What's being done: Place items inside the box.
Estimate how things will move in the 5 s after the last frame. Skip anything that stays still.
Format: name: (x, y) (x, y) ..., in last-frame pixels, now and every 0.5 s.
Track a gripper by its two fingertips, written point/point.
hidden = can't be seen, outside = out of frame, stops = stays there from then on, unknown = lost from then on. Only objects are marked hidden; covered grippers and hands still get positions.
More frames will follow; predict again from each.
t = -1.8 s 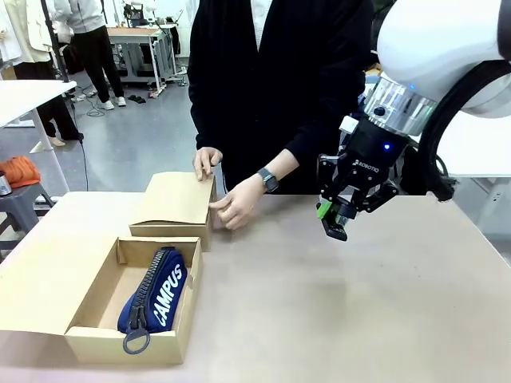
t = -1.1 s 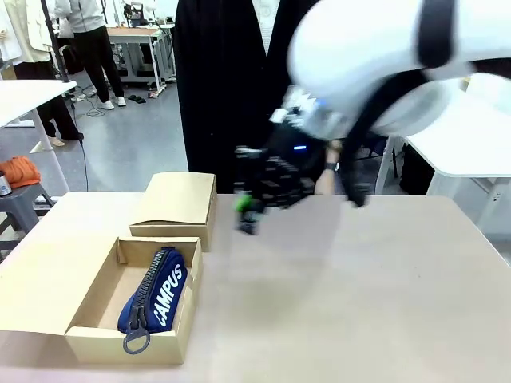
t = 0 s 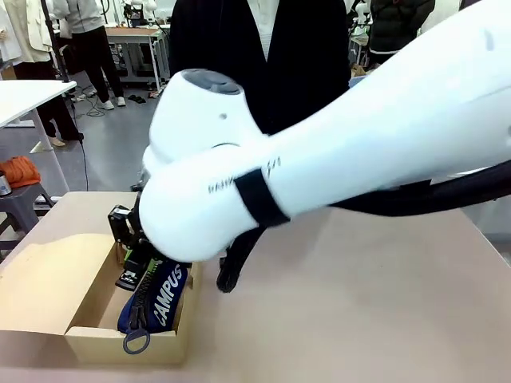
black stapler: (134, 270) (125, 293) (119, 306) (118, 306) (117, 306) (116, 306) stops
robot's right gripper: (149, 266)/(131, 258) (136, 273)/(118, 265) (141, 273)/(106, 260) (147, 260)/(100, 241) (170, 212)/(130, 175) (252, 206)/(230, 156) (252, 206)/(230, 156) (252, 206)/(230, 156) (288, 222)/(269, 174) (434, 176)/(441, 118) (464, 236)/(450, 187)

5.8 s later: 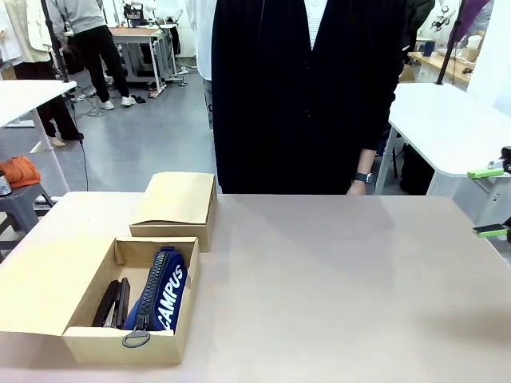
robot's left gripper: outside outside outside outside outside outside outside/(5, 270) outside/(7, 266) outside/(10, 273) outside/(13, 282) outside/(6, 282)

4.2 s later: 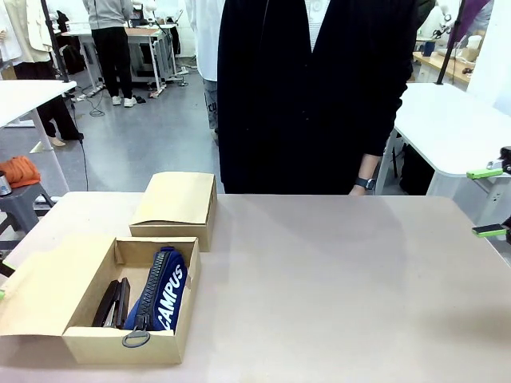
cardboard box with hinged lid: (105, 298) (106, 299) (103, 295) (104, 296) (104, 296) (102, 291) (101, 284) (107, 279) (119, 284) (130, 293) (134, 296)
robot's left gripper: outside/(13, 276) outside/(14, 283) outside/(0, 282) outside outside/(6, 286) outside/(18, 271) outside/(23, 245) outside/(34, 221) (75, 250)/(105, 219) (128, 280)/(151, 251) (133, 292)/(153, 264)

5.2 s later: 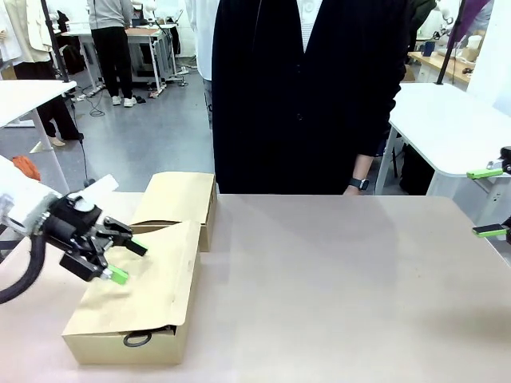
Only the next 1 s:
robot's left gripper: (125, 282)/(145, 254) outside/(28, 239) outside/(4, 229)

